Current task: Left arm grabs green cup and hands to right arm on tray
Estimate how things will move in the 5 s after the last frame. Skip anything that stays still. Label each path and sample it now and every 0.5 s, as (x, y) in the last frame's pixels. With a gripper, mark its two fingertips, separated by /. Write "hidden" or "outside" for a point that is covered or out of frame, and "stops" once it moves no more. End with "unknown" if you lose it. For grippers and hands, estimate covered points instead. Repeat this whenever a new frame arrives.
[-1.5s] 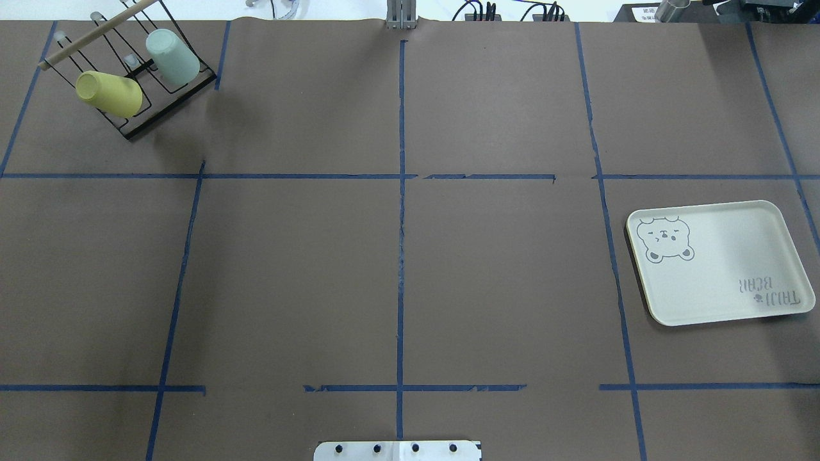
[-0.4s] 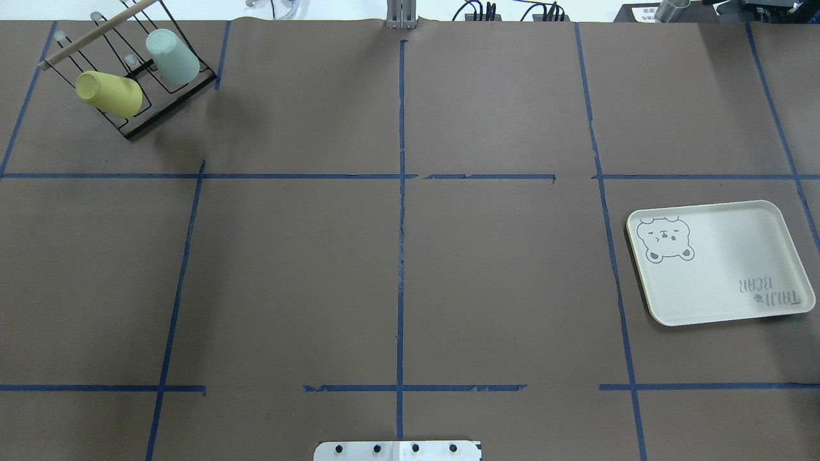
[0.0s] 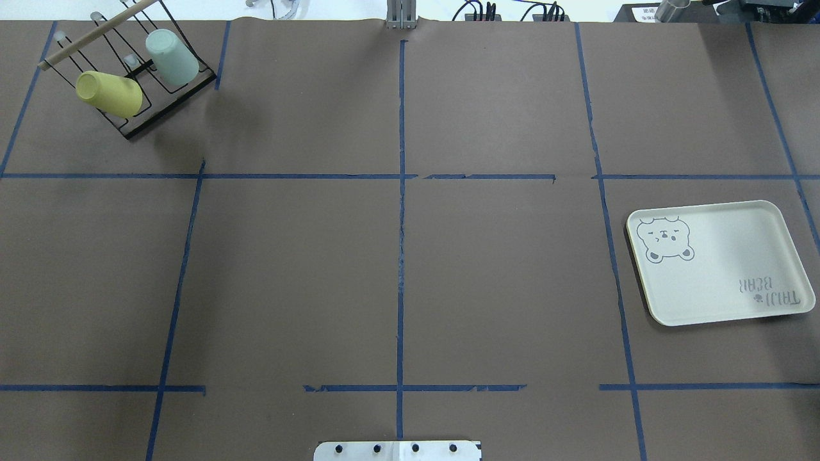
pale green cup: (173, 56) (173, 56) (173, 56) (173, 56) (173, 56) (173, 56) (172, 53) (160, 34) (149, 25) (253, 109) (353, 168)
robot's left gripper: outside outside (27, 76)/(81, 73) (105, 23)/(156, 22) (130, 24)/(179, 24) (141, 37)/(189, 39) (147, 46)/(192, 49) (130, 18)/(165, 19) (112, 14)/(152, 12) (229, 115)/(267, 102) (349, 188)/(381, 167)
robot's right gripper: outside outside outside outside outside outside outside outside outside (738, 207)/(779, 203) (658, 197)/(696, 196)

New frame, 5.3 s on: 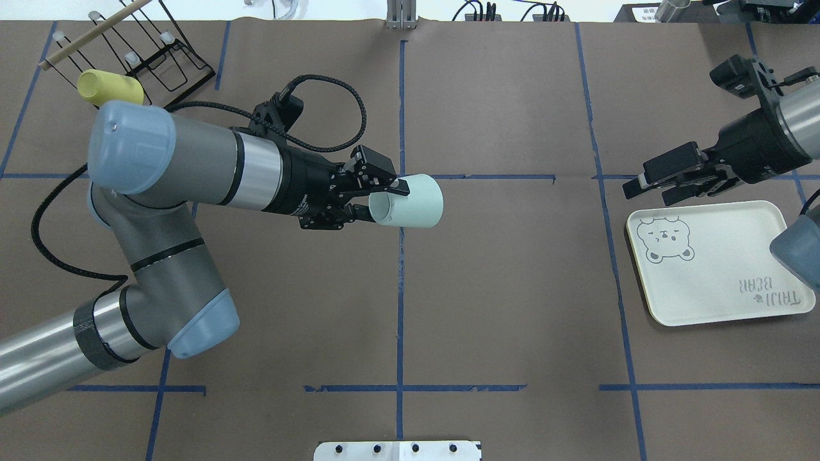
pale green cup: (407, 201) (413, 220) (417, 239) (422, 257) (433, 257) (441, 265) (448, 277) (455, 289) (461, 293) stops
robot's left gripper: (378, 213)/(406, 190) (387, 237)/(405, 211) (388, 256)/(395, 231) (401, 275)/(404, 249) (412, 275)/(414, 247) (420, 289)/(422, 259) (430, 312)/(432, 282) (432, 313)/(435, 283) (438, 313)/(440, 282) (441, 312)/(443, 281) (437, 310)/(438, 268)
robot's right gripper: (626, 195)/(662, 201) (609, 205)/(632, 221) (600, 221)/(608, 243) (573, 228)/(564, 260) (524, 241)/(512, 277) (510, 236)/(498, 274) (506, 235)/(493, 273) (495, 257)/(485, 293) (481, 254)/(472, 289) (464, 269)/(461, 283) (462, 279)/(462, 281)

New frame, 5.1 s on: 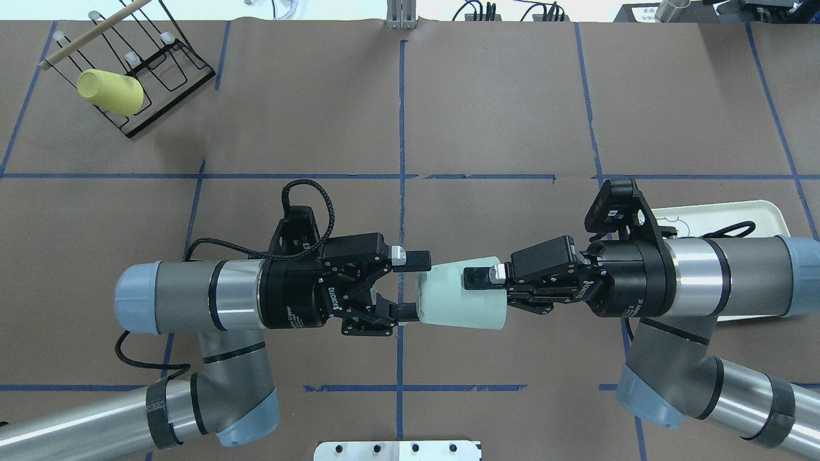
pale green cup: (463, 295) (479, 287) (558, 243) (640, 202) (712, 199) (733, 219) (746, 240) (743, 241) (739, 244) stops
robot's left gripper: (435, 310)/(435, 264) (419, 284)/(417, 237) (384, 209)/(394, 162) (337, 177)/(363, 139) (283, 164)/(321, 136) (244, 165)/(292, 146) (238, 165)/(288, 147) (238, 165)/(287, 147) (238, 165)/(288, 147) (238, 164)/(287, 145) (189, 151)/(241, 141)
robot's right gripper: (462, 280)/(462, 281) (476, 273)/(475, 275) (557, 229)/(557, 230) (631, 192)/(632, 193) (695, 192)/(697, 193) (722, 225)/(724, 225) (720, 242)/(722, 242) (720, 243)/(722, 242) (713, 249)/(715, 249) (704, 250)/(725, 247) (734, 223)/(785, 219)

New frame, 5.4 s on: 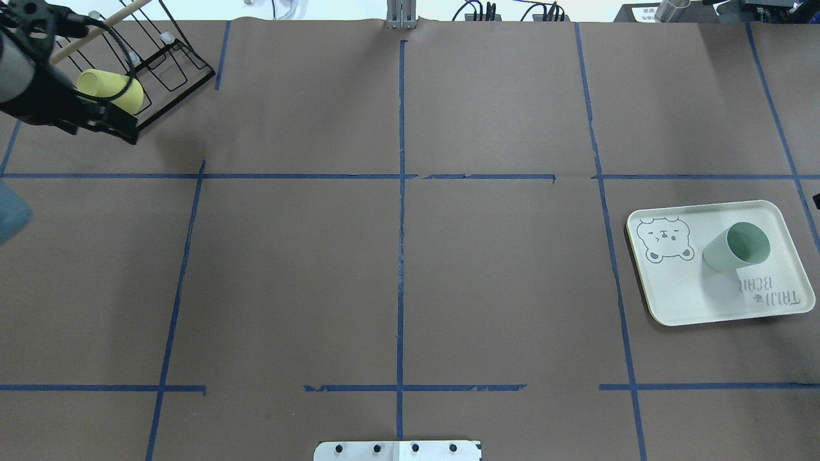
robot's left gripper: (77, 131)/(132, 140) outside outside outside outside outside outside outside outside outside outside
robot's right gripper: (812, 206)/outside outside outside outside outside outside outside outside outside outside outside

